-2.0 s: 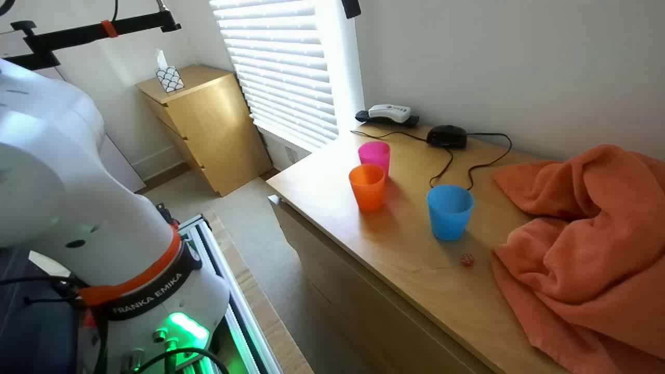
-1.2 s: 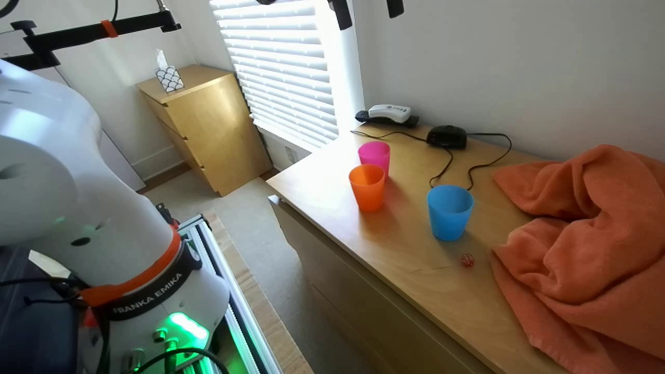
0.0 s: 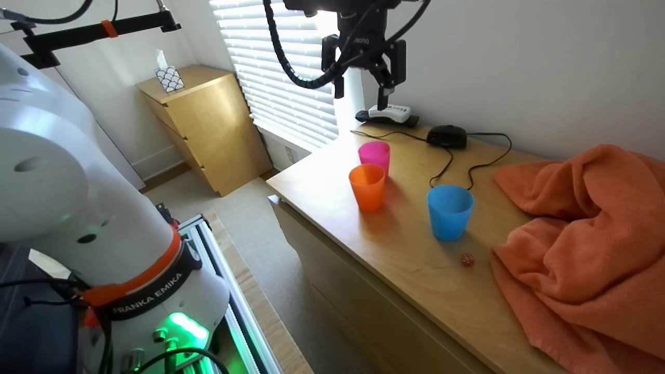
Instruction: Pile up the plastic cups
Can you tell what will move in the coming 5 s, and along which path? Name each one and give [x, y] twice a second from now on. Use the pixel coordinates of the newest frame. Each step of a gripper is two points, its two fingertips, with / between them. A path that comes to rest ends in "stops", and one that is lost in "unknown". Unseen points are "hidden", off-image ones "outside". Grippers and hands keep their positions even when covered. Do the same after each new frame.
pink plastic cup: [375, 163] [375, 163] [375, 163] [375, 163] [375, 163] [376, 163] [379, 157] [378, 139] [367, 124] [362, 133] [359, 150]
gripper: [381, 110]/[341, 101] [387, 142]/[351, 127] [397, 155]/[362, 141] [402, 162]/[368, 147] [409, 166]/[375, 151] [400, 167]/[386, 160] [392, 162]/[391, 161] [394, 142]/[393, 141] [384, 117]/[383, 116] [381, 124]/[379, 123] [377, 143]/[374, 143]

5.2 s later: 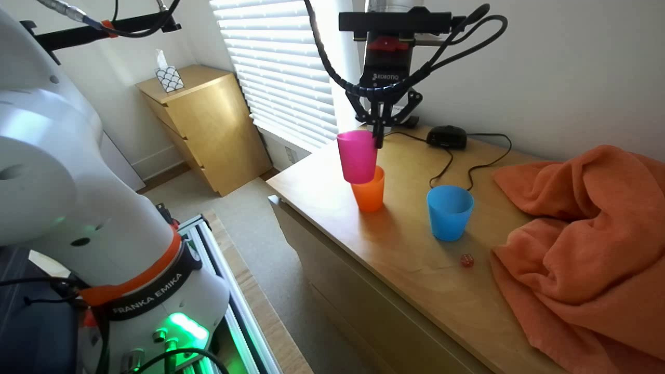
pink plastic cup: [357, 157] [361, 158] [365, 160] [363, 166] [363, 181] [366, 184] [366, 184] [366, 184] [372, 180] [402, 140] [416, 148]
orange plastic cup: [367, 188] [366, 189] [366, 189] [365, 188] [364, 187] [367, 189] [367, 189] [367, 189] [372, 185] [403, 146] [417, 154]
gripper: [379, 148]/[377, 148] [389, 154]/[387, 154] [385, 154]/[383, 154] [384, 158]/[382, 158] [398, 160]/[373, 157] [408, 162]/[365, 156] [400, 184]/[367, 178] [387, 191]/[378, 189] [389, 185]/[386, 185] [426, 138]/[422, 138] [451, 145]/[446, 145]

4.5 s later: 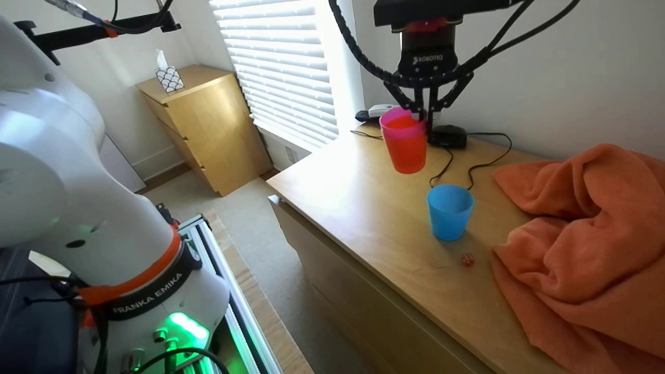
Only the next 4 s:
pink plastic cup: [404, 137] [416, 149] [429, 160] [440, 169] [443, 180] [434, 194] [426, 188] [421, 179] [421, 179]
orange plastic cup: [405, 143] [417, 155] [430, 166] [441, 175] [444, 186] [434, 200] [426, 194] [421, 185] [421, 185]
blue plastic cup: [450, 213] [450, 213] [450, 213] [450, 213] [448, 214] [434, 211] [426, 201] [421, 192] [421, 192]
gripper: [429, 136]/[425, 136] [452, 147]/[447, 147] [455, 169]/[449, 168] [465, 172]/[461, 171] [467, 184]/[463, 183] [456, 203]/[452, 201] [441, 187]/[438, 185] [444, 179]/[419, 171] [458, 163]/[412, 152]

